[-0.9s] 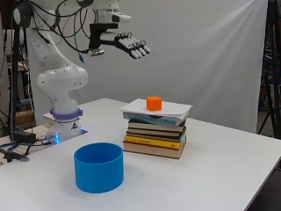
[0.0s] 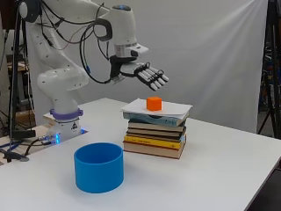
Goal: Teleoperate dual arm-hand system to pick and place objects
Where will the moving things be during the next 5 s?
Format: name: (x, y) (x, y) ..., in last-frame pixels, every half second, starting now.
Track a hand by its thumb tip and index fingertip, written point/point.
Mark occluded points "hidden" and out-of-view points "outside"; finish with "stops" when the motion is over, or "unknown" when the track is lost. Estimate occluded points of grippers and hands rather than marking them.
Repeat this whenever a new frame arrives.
orange cube: (154, 104) (154, 104) (154, 103) (155, 98) (156, 93) (165, 75) (146, 89) (119, 114) (112, 123) (100, 139) (107, 167)
five-fingered robot hand: (156, 81)/(167, 80) (157, 90)/(169, 91) (157, 98)/(170, 99) (156, 96)/(167, 96) (155, 94)/(164, 93) (164, 74)/(173, 74) (148, 86)/(153, 90) (125, 108)/(125, 117) (117, 117)/(117, 127) (107, 124)/(103, 135) (119, 112)/(112, 125)

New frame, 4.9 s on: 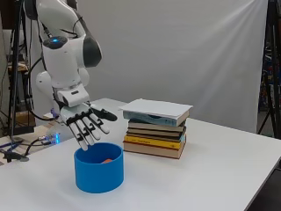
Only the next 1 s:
five-fingered robot hand: (116, 118)/(108, 132) (130, 89)/(129, 94) (143, 59)/(151, 56)

